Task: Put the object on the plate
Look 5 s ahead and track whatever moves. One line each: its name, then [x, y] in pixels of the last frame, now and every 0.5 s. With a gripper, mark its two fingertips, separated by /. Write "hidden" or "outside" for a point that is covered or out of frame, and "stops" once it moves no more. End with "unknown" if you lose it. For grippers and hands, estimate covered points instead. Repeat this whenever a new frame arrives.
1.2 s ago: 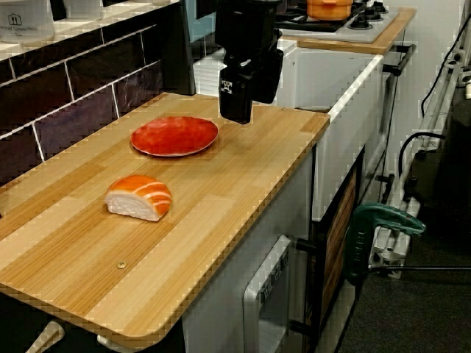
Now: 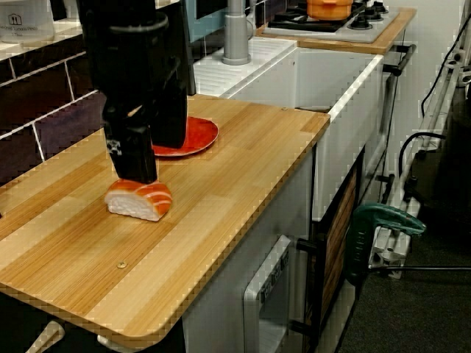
toy salmon sushi: [138, 198] [138, 198] [138, 198] [138, 198] [138, 198] [146, 175] [154, 153] [179, 100] [190, 91] [179, 103] [175, 113]
black robot gripper: [138, 179]/[169, 145] [125, 183]/[154, 149] [111, 186]/[139, 153] [111, 196]/[137, 164] [120, 210]/[144, 179] [129, 188]/[151, 160] [137, 166]/[158, 141] [161, 114]/[181, 91] [177, 101]/[194, 81] [166, 112]/[184, 92] [162, 120]/[181, 100]

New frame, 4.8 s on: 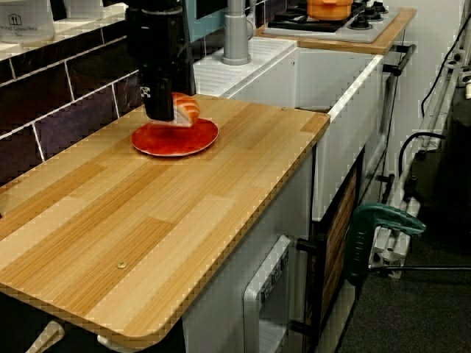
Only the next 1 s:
toy salmon sushi: [173, 110] [177, 119] [181, 129]
black robot gripper: [160, 118]/[179, 99] [165, 122]/[184, 103] [170, 126]/[189, 107]

